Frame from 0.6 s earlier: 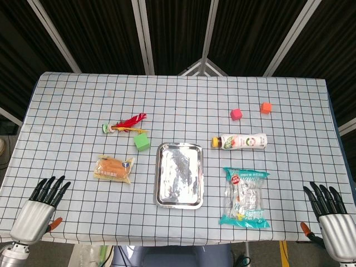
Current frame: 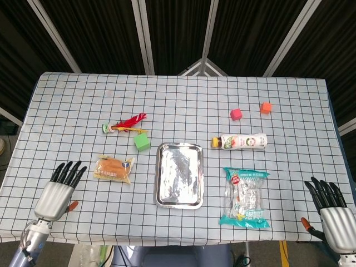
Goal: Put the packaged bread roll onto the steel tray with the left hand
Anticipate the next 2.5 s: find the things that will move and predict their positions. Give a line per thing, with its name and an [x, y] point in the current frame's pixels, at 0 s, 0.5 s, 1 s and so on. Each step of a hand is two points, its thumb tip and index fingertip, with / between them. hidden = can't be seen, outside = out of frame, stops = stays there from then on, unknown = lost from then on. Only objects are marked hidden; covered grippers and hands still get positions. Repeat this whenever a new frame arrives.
packaged bread roll: [114, 169] [114, 169] [114, 169] [123, 170] [154, 172] [185, 174]
left robot hand: [77, 202]/[86, 167] [111, 182]/[122, 150] [111, 181]/[120, 155] [120, 182]/[129, 158] [149, 182]/[162, 158] [181, 182]/[195, 160]
right robot hand: [303, 219]/[305, 181] [308, 211]/[311, 174] [313, 210]/[320, 173] stops

